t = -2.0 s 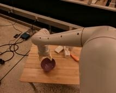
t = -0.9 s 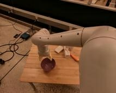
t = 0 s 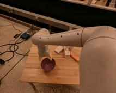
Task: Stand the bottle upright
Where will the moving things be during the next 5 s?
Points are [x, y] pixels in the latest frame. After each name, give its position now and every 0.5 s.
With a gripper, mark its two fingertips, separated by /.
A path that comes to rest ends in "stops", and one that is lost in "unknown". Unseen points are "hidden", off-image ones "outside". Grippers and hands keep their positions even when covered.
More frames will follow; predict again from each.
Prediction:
robot's right gripper: [40, 62]/[52, 60] [40, 62]/[52, 60] [40, 62]/[52, 60] [40, 62]/[52, 60] [40, 62]/[52, 60] [42, 61]/[53, 60] [50, 58]/[60, 57] [56, 55]/[66, 55] [59, 53]/[69, 52] [61, 52]/[71, 52] [62, 52]/[71, 52]

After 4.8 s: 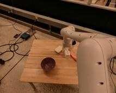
robot's right gripper: [62, 52]/[71, 52] [62, 53]/[71, 52] [62, 53]/[71, 53] [62, 53]/[71, 53] [62, 53]/[71, 53] [62, 53]/[71, 53] [62, 53]/[71, 53] [62, 53]/[70, 53] [64, 53]/[68, 53] [66, 52]/[67, 52] [66, 52]/[66, 52]

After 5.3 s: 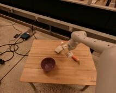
clear plastic bottle with white cap: [67, 50] [68, 52] [68, 51] [68, 49] [69, 48] [70, 48] [70, 48] [69, 48] [69, 48] [70, 50] [71, 50]
robot's right gripper: [68, 53]/[68, 53] [68, 55]/[69, 55] [68, 54]/[68, 54] [69, 52]/[69, 51] [70, 52]/[69, 51] [70, 52]/[70, 51] [70, 52]/[70, 51] [69, 51]/[69, 51] [68, 51]/[68, 51] [70, 54]/[69, 53] [70, 54]/[69, 53]

